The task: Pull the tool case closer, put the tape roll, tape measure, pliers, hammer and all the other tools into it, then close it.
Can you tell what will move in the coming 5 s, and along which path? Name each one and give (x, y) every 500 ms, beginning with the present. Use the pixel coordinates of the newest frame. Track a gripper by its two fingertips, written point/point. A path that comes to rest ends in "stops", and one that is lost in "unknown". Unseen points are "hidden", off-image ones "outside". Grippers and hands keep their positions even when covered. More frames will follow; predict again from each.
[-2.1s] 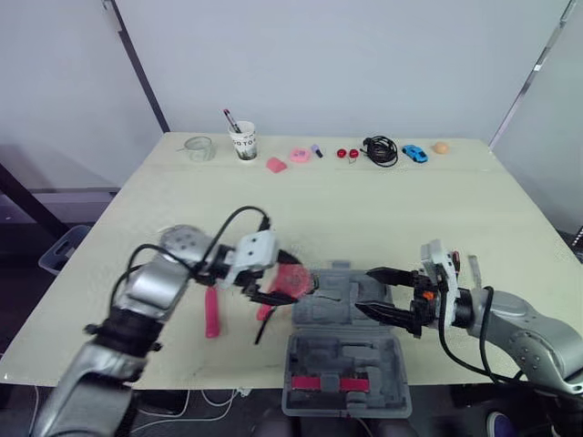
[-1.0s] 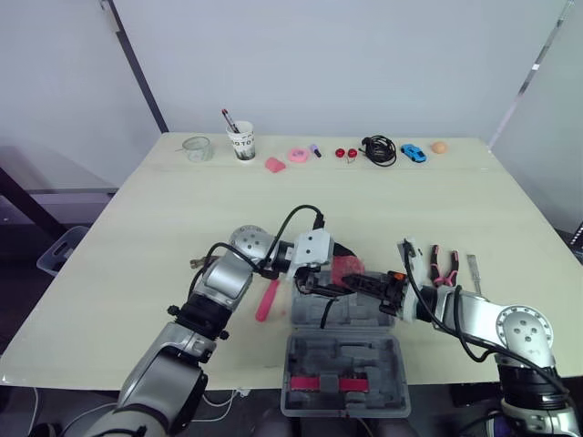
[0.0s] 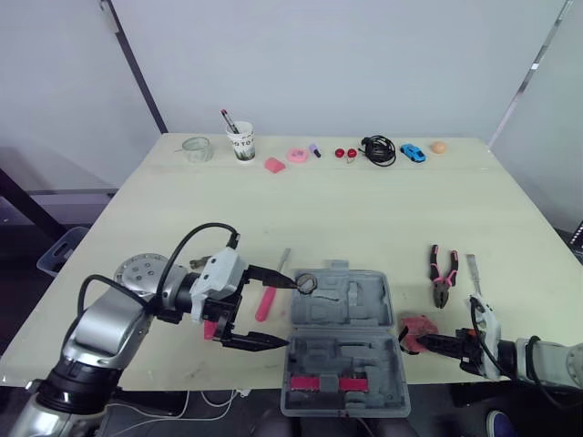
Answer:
pink tape measure: (418, 333) (416, 340) (417, 341) (417, 341) (417, 340) (416, 340) (414, 340) (414, 340) (419, 314) (392, 284) (371, 284)
left gripper: (299, 287)/(290, 343) (296, 287)/(287, 344) (297, 281)/(288, 340) (291, 286)/(280, 345) (285, 289)/(273, 349) (279, 290)/(266, 351) (274, 291)/(261, 353) (273, 291)/(259, 353) (273, 286)/(264, 346) (269, 276)/(268, 330) (260, 272)/(265, 323)
right gripper: (418, 337)/(415, 341) (411, 336)/(407, 340) (443, 326)/(430, 361) (427, 323)/(423, 363) (416, 320)/(417, 364) (413, 320)/(414, 363) (409, 320)/(411, 361) (410, 322)/(410, 359) (416, 299)/(416, 331) (391, 271)/(391, 300) (369, 272)/(371, 298)

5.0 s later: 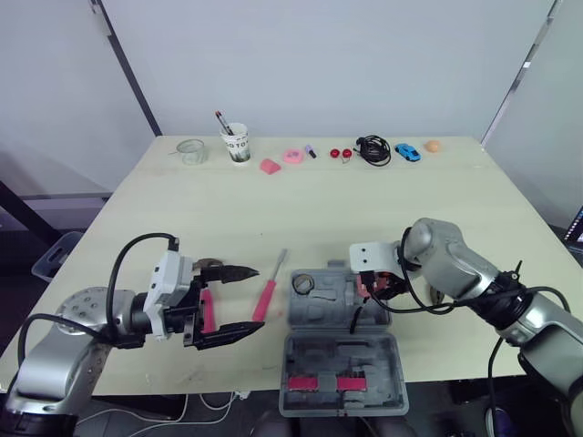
left gripper: (260, 272)/(265, 323) (259, 272)/(265, 322) (260, 273)/(266, 323) (262, 271)/(267, 322) (264, 269)/(268, 320) (265, 270)/(269, 322) (263, 271)/(267, 322) (262, 272)/(266, 323) (246, 267)/(261, 309) (201, 275)/(230, 299) (149, 313)/(185, 322)
right gripper: (369, 272)/(371, 298) (366, 278)/(367, 304) (360, 278)/(359, 311) (357, 273)/(356, 297) (354, 269)/(354, 282) (355, 275)/(354, 284) (360, 277)/(358, 285) (356, 278)/(354, 286) (361, 270)/(358, 278) (427, 270)/(421, 277) (504, 317)/(473, 328)

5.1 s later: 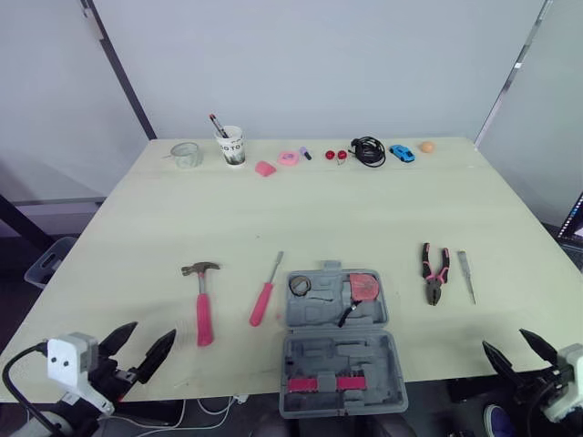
pink and black pliers: (435, 274) (438, 276) (440, 277) (441, 277) (441, 277) (441, 277) (439, 275) (436, 274) (432, 272) (431, 268) (426, 264)
left gripper: (138, 321)/(176, 329) (158, 299)/(195, 300) (171, 285)/(209, 281) (177, 282)/(214, 278) (208, 266)/(237, 284) (230, 278)/(238, 321) (243, 275)/(244, 325) (257, 266)/(257, 318) (266, 262)/(265, 314) stops
right gripper: (519, 329)/(482, 341) (465, 296)/(442, 322) (425, 273)/(412, 309) (406, 265)/(395, 303) (434, 265)/(412, 291) (463, 279)/(432, 295) (457, 286)/(423, 294) (452, 287)/(423, 290) (445, 284)/(426, 286) (443, 281)/(432, 284) (440, 275)/(431, 281)

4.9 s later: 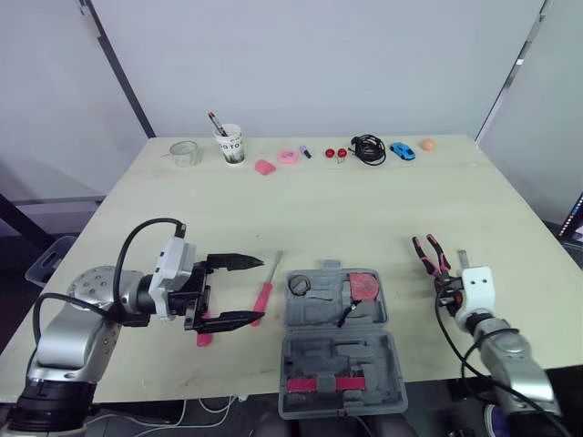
pink and black pliers: (435, 262) (387, 272) (339, 293) (333, 301) (326, 309) stops
left gripper: (265, 263)/(265, 314) (255, 264)/(252, 315) (244, 266)/(241, 314) (240, 268)/(237, 316) (237, 270)/(232, 319) (238, 274)/(233, 323) (239, 277)/(234, 326) (240, 280)/(237, 328) (242, 281)/(245, 327) (235, 288)/(244, 329) (190, 317)/(214, 345)
right gripper: (448, 276)/(438, 280) (406, 274)/(401, 287) (361, 289)/(358, 302) (353, 295)/(351, 308) (346, 302)/(344, 314) (339, 301)/(337, 310) (331, 299)/(330, 306) (328, 297)/(327, 302) (329, 294)/(328, 299) (349, 294)/(344, 300) (439, 308)/(417, 317)

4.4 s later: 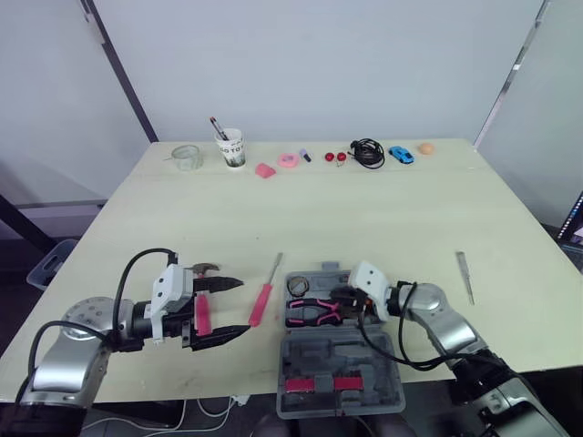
pink and black pliers: (327, 312) (328, 313) (329, 313) (327, 314) (328, 314) (328, 314) (328, 313) (327, 312) (328, 311) (328, 307) (328, 299)
gray tool case: (338, 344) (339, 344) (340, 344) (339, 345) (339, 345) (339, 345) (339, 345) (339, 343) (339, 342) (338, 337) (337, 326)
left gripper: (244, 282)/(251, 326) (199, 311)/(220, 341) (154, 340)/(189, 357) (152, 335)/(187, 356) (209, 314)/(225, 353) (240, 329)/(248, 349) (267, 340)/(268, 345) (271, 338)/(272, 343) (284, 333)/(283, 338) (292, 325)/(289, 330) (292, 316)/(290, 320)
right gripper: (331, 291)/(330, 297) (421, 305)/(403, 314) (512, 319)/(475, 330) (527, 333)/(489, 343) (455, 303)/(434, 335) (422, 316)/(411, 332) (394, 327)/(392, 330) (384, 327)/(383, 330) (381, 327)/(380, 330) (380, 323)/(379, 325) (378, 314)/(377, 317)

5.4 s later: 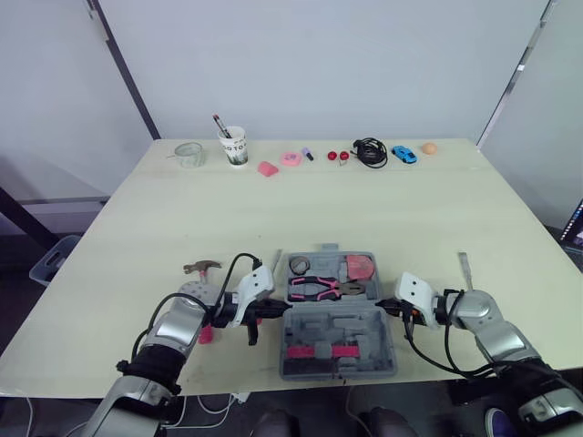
pink tape measure: (360, 267) (359, 263) (359, 260) (358, 258) (357, 257) (355, 256) (355, 257) (356, 258) stops
gray tool case: (335, 314) (335, 310) (334, 305) stops
left gripper: (292, 305)/(290, 309) (292, 301)/(289, 304) (292, 297)/(289, 300) (291, 294)/(289, 297) (291, 294)/(288, 297) (290, 294)/(287, 297) (291, 294)/(288, 297) (291, 294)/(288, 297) (287, 296)/(285, 299) (273, 291)/(273, 294) (222, 294)/(233, 301)
right gripper: (375, 302)/(374, 305) (374, 299)/(373, 301) (373, 295)/(372, 298) (372, 292)/(371, 295) (372, 292)/(371, 295) (371, 290)/(370, 292) (371, 290)/(370, 293) (371, 292)/(370, 295) (378, 293)/(378, 296) (396, 288)/(395, 291) (434, 296)/(427, 302)

